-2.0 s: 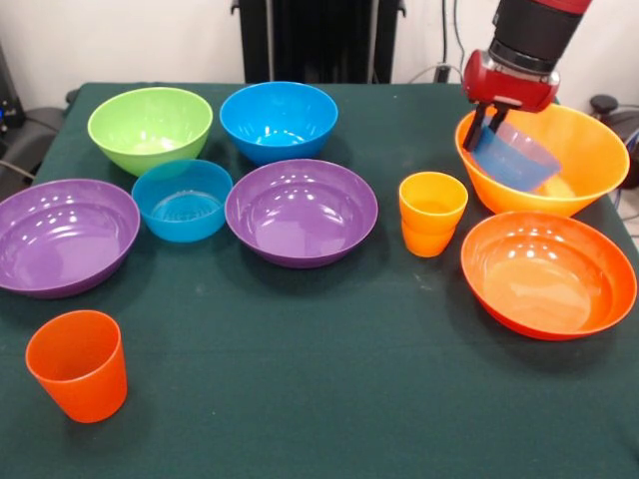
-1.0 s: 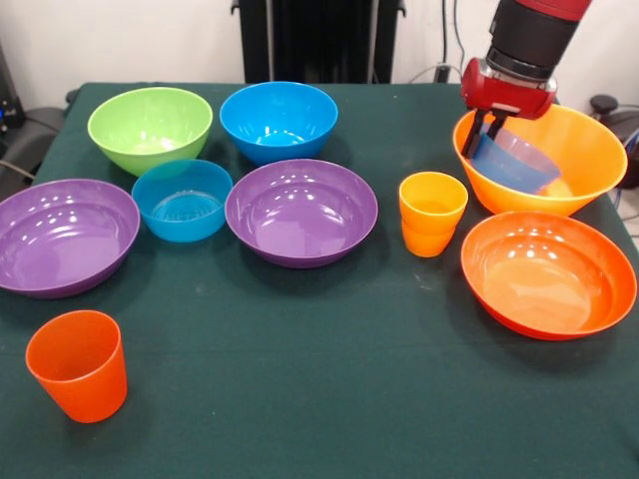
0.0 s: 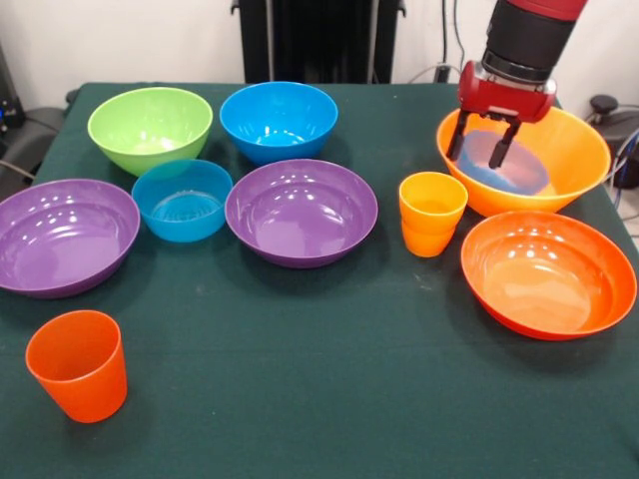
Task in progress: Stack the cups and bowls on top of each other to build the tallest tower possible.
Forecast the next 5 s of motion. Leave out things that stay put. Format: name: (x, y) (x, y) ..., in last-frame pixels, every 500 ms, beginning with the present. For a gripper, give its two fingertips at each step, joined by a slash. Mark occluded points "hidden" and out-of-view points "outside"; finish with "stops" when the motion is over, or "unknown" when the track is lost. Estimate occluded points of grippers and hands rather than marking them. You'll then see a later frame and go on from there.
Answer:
gripper: (492, 168)/(462, 162) (495, 168)/(463, 162) (495, 167)/(463, 161) (507, 149)/(473, 143) (523, 124)/(487, 118) (522, 123)/(485, 117) (488, 126)/(452, 119) (468, 124)/(431, 116) (471, 124)/(435, 116) (474, 128)/(438, 120) (468, 130)/(432, 123)

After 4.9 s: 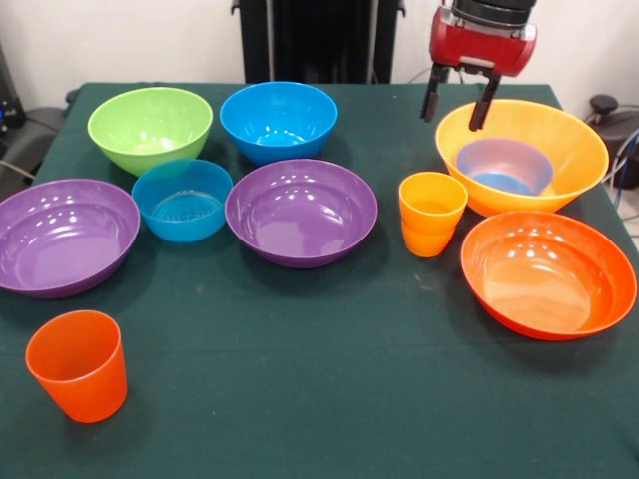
translucent light blue bowl: (504, 170) (504, 170) (504, 170) (504, 169) (503, 169) (503, 169) (503, 169) (502, 169) (492, 171) stops
large yellow bowl: (522, 158) (522, 158) (522, 158) (521, 157) (520, 157) (520, 157) (520, 157) (519, 157) (511, 160) stops
gripper: (472, 129)/(436, 122) (465, 131)/(430, 124) (458, 136)/(422, 129) (448, 151)/(414, 145) (445, 158)/(412, 152) (445, 158)/(413, 152) (447, 158)/(414, 152) (447, 158)/(414, 152) (433, 155)/(433, 155) stops

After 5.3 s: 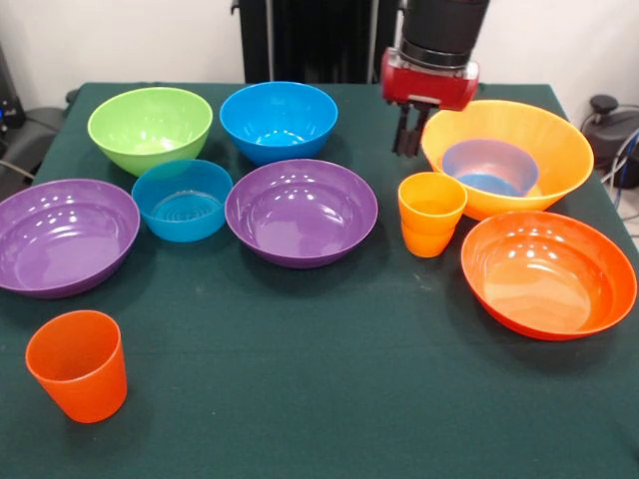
gripper: (410, 156)/(410, 156) (374, 150)/(374, 150) (380, 150)/(380, 150) (388, 147)/(388, 147) (402, 139)/(402, 139) (412, 128)/(412, 128) (430, 125)/(430, 125) (448, 115)/(448, 115) (440, 105)/(439, 105) (455, 105)/(422, 102) (455, 105)/(421, 102)

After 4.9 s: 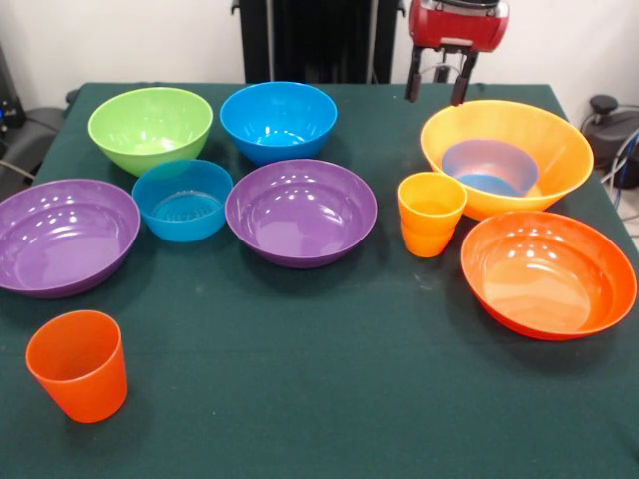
gripper: (455, 105)/(421, 101) (450, 108)/(417, 105) (442, 118)/(410, 115) (429, 120)/(397, 116) (425, 118)/(393, 114) (442, 118)/(412, 115) (442, 121)/(413, 118) (437, 125)/(407, 122) stops

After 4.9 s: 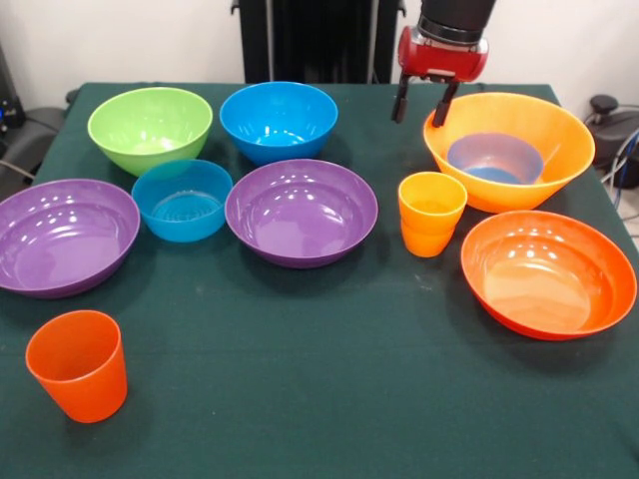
translucent light blue bowl: (494, 164) (495, 163) (495, 162) (495, 162) (494, 161) (488, 160) (486, 160) (484, 160) (474, 164) (455, 170) (455, 171)
large yellow bowl: (508, 153) (508, 152) (508, 151) (507, 150) (506, 150) (502, 149) (500, 149) (498, 149) (489, 152) (470, 159) (469, 159)
yellow cup: (432, 214) (432, 214) (432, 214) (432, 214) (432, 214) (432, 214) (432, 214) (432, 214) (428, 214) (408, 226) (394, 272)
gripper: (435, 126)/(406, 123) (436, 127)/(406, 124) (437, 134)/(407, 130) (437, 137)/(407, 132) (432, 137)/(413, 134) (425, 136)/(421, 135) (425, 137)/(420, 136) (425, 136)/(420, 135) (415, 134)/(412, 133) (397, 131)/(395, 131) (397, 130)/(397, 130)

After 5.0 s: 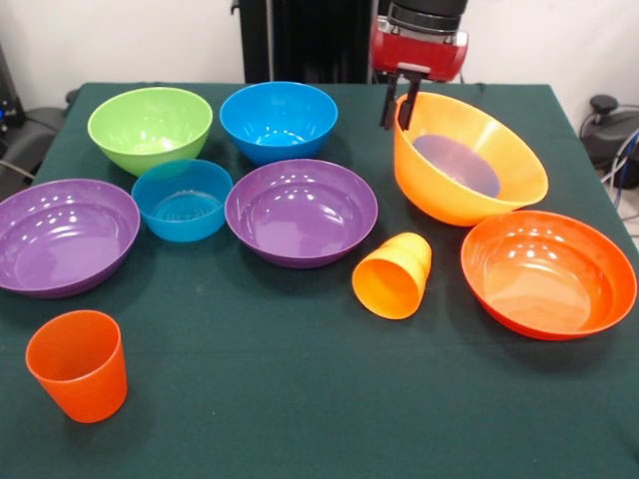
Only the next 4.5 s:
translucent light blue bowl: (455, 171) (468, 172) (462, 174) (453, 176) (452, 176) (442, 177) (431, 177) (429, 177) (427, 177) (420, 177)
large yellow bowl: (469, 159) (470, 159) (464, 160) (454, 162) (452, 163) (442, 164) (429, 164) (426, 165) (424, 165) (416, 166)
shallow purple bowl: (302, 214) (302, 214) (302, 214) (302, 214) (302, 214) (302, 214) (295, 217) (293, 219) (292, 220) (287, 225)
gripper: (398, 130)/(397, 130) (400, 129)/(400, 129) (391, 130)/(390, 130) (381, 131)/(381, 131) (379, 131)/(378, 131) (368, 134)/(368, 133) (351, 136)/(350, 136) (350, 137)/(349, 137) (349, 138)/(348, 138) (340, 140)/(339, 140)

